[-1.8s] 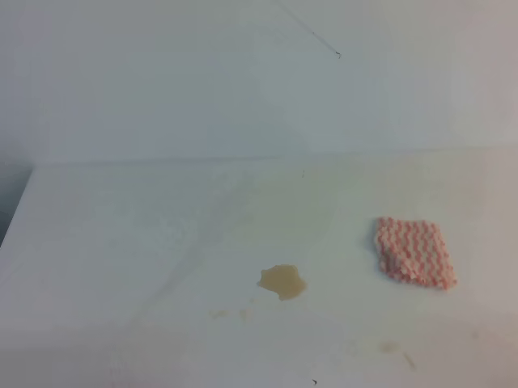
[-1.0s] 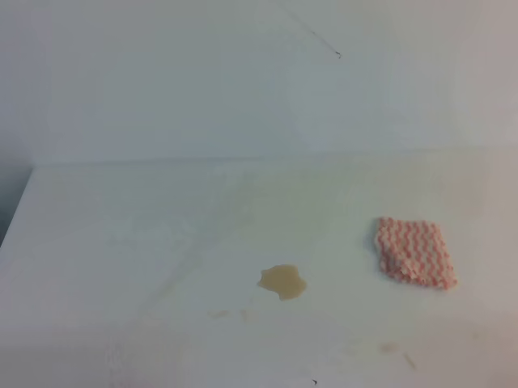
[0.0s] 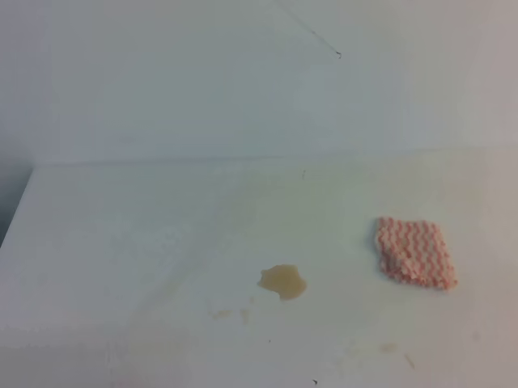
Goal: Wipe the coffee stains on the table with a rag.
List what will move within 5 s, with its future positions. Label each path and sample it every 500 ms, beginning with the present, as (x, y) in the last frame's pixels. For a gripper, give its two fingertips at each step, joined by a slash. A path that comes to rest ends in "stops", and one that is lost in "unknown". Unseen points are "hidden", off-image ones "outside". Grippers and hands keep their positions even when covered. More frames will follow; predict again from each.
pink and white zigzag rag: (415, 253) (415, 253) (415, 253) (415, 253) (414, 254) (410, 255) (342, 261) (260, 270) (295, 269) (350, 255) (393, 244)
black robot gripper: outside outside outside outside (387, 239)/(402, 256) (385, 251)/(396, 266) (322, 263)/(333, 275) (246, 275)/(257, 285) (279, 281)/(290, 291) (332, 261)/(342, 273) (382, 243)/(391, 254)

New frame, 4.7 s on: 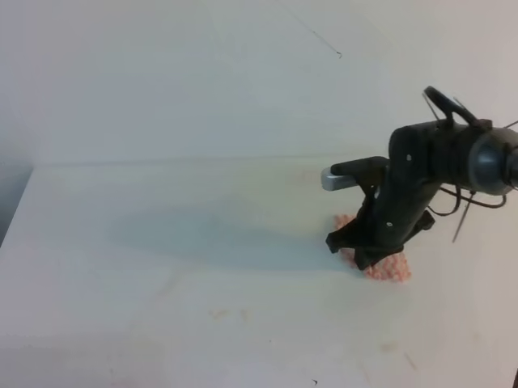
pink and white zigzag rag: (372, 249) (407, 240) (387, 259) stops
black robot gripper: (353, 253)/(363, 266) (401, 236)/(410, 246) (414, 204)/(422, 216) outside outside outside outside outside outside outside outside

